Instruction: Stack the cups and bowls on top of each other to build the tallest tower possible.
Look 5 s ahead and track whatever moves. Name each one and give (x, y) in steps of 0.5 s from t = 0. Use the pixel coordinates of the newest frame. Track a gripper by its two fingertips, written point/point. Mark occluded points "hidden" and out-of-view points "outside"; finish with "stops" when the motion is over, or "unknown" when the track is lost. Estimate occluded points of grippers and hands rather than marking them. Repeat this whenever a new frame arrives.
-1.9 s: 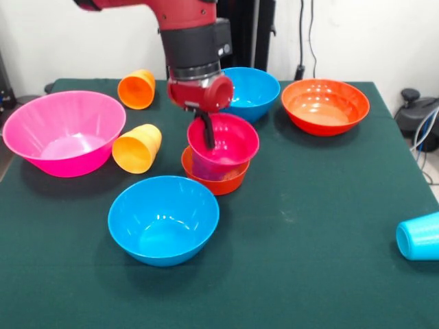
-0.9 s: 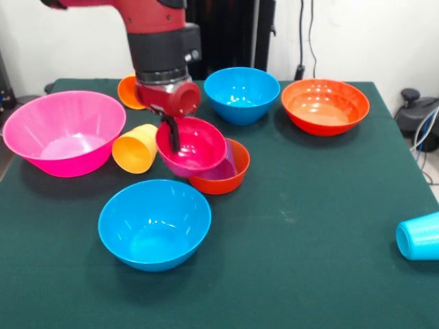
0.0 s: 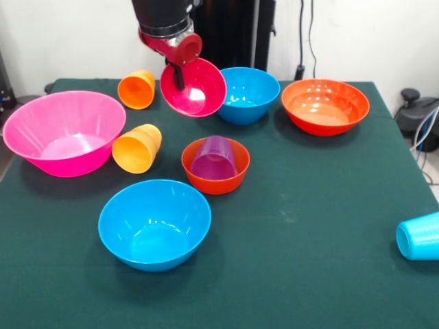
small magenta bowl: (193, 88) (193, 86) (224, 114) (294, 139) (325, 154) (302, 151) (260, 147) (196, 133) (181, 131) (179, 134) (179, 134)
translucent purple cup: (214, 160) (214, 160) (214, 160) (214, 160) (214, 160) (214, 160) (198, 164) (172, 171) (169, 173) stops
small orange bowl: (215, 166) (215, 166) (215, 166) (215, 166) (215, 166) (215, 166) (198, 169) (169, 176) (167, 179) stops
gripper: (178, 87)/(178, 87) (178, 86)/(178, 86) (212, 120)/(212, 120) (313, 149)/(313, 149) (302, 158)/(293, 155) (291, 160)/(273, 153) (228, 155)/(215, 146) (170, 131)/(161, 120) (173, 119)/(164, 109) (215, 90)/(205, 82) (201, 94)/(190, 85)

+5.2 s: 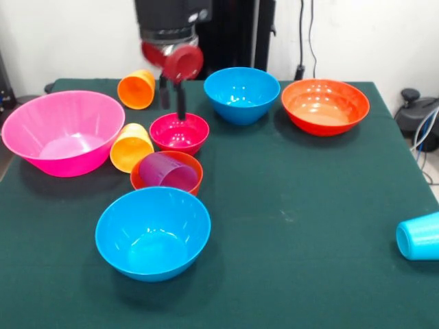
gripper: (179, 119)/(167, 110) (153, 166)/(143, 155) (164, 176)/(153, 164) (166, 174)/(155, 161) (159, 177)/(149, 163) (154, 161)/(145, 148) (168, 136)/(157, 124) (194, 133)/(182, 122) (207, 151)/(194, 139) (217, 159)/(205, 148) (206, 135)/(192, 122)

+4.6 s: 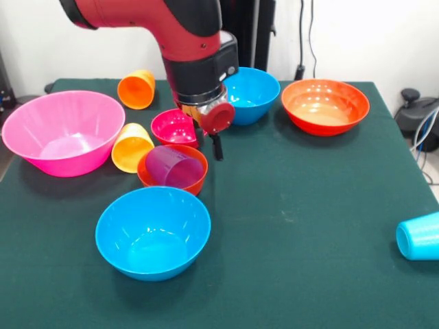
gripper: (216, 158)/(203, 147) (201, 127)/(187, 113) (167, 111)/(152, 97) (159, 125)/(144, 112) (165, 133)/(151, 120) (164, 134)/(151, 120) (168, 140)/(155, 126) stops

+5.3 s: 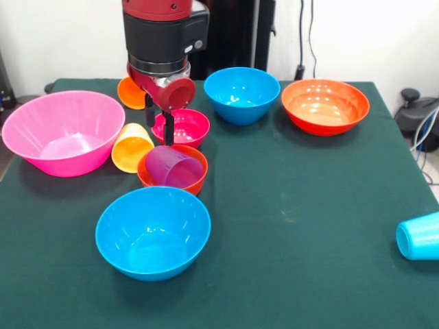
blue bowl: (153, 234) (153, 234) (153, 234) (153, 234) (153, 234) (153, 234) (153, 234) (153, 234) (174, 239) (177, 227) (177, 227)
gripper: (166, 142)/(153, 128) (171, 152)/(157, 139) (188, 185)/(173, 172) (203, 205)/(188, 192) (220, 170)/(205, 156) (219, 144)/(203, 128) (190, 208)/(174, 189) (183, 247)/(165, 229) (205, 246)/(189, 228) (187, 216)/(172, 196) (168, 199)/(154, 176)

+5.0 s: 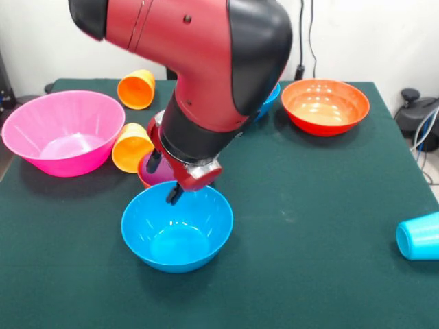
gripper: (167, 200)/(152, 177) (191, 195)/(174, 171) (249, 179)/(230, 155) (225, 157)/(207, 131) (162, 142)/(147, 114) (156, 145)/(142, 119) (178, 155)/(166, 132) (180, 157)/(169, 135) (177, 156)/(167, 134) (193, 158)/(182, 136) (211, 160)/(200, 138)

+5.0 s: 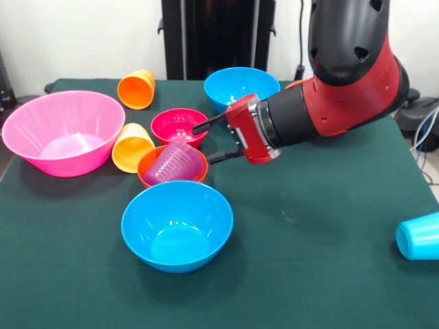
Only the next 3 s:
gripper: (207, 159)/(196, 138) (214, 160)/(203, 138) (207, 157)/(196, 135) (203, 173)/(192, 151) (225, 187)/(213, 167) (213, 158)/(203, 138) (218, 134)/(202, 117)

